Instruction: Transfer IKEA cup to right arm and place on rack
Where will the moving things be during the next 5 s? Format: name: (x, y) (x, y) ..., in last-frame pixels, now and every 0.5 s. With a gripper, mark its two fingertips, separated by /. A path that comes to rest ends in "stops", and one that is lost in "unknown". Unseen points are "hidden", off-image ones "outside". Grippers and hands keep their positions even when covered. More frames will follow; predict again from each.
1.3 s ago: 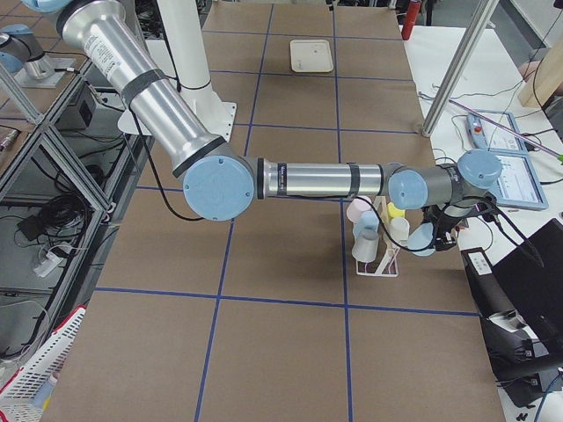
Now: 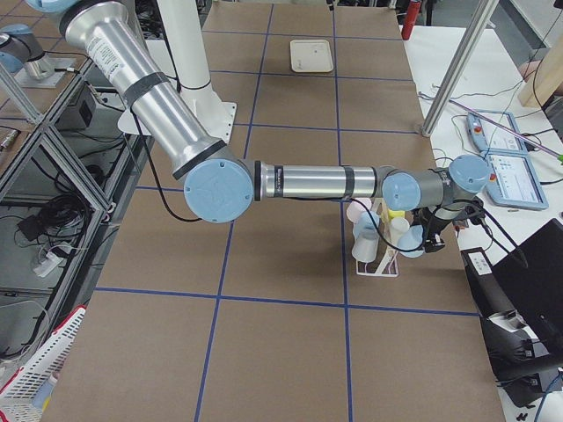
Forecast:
light blue cup: (412, 241) (409, 245) (405, 250) stops
robot's left gripper: (332, 3)/(331, 11) (332, 2)/(331, 11) (332, 3)/(331, 11) (332, 3)/(331, 11) (331, 4)/(330, 12) (330, 4)/(326, 13) outside/(323, 1) outside stops
robot's right gripper: (413, 228)/(420, 248) (406, 233)/(413, 252) (399, 238)/(406, 257) (399, 235)/(409, 260) (409, 220)/(420, 247) (378, 218)/(387, 246) (340, 224)/(346, 253) (338, 223)/(342, 251) stops

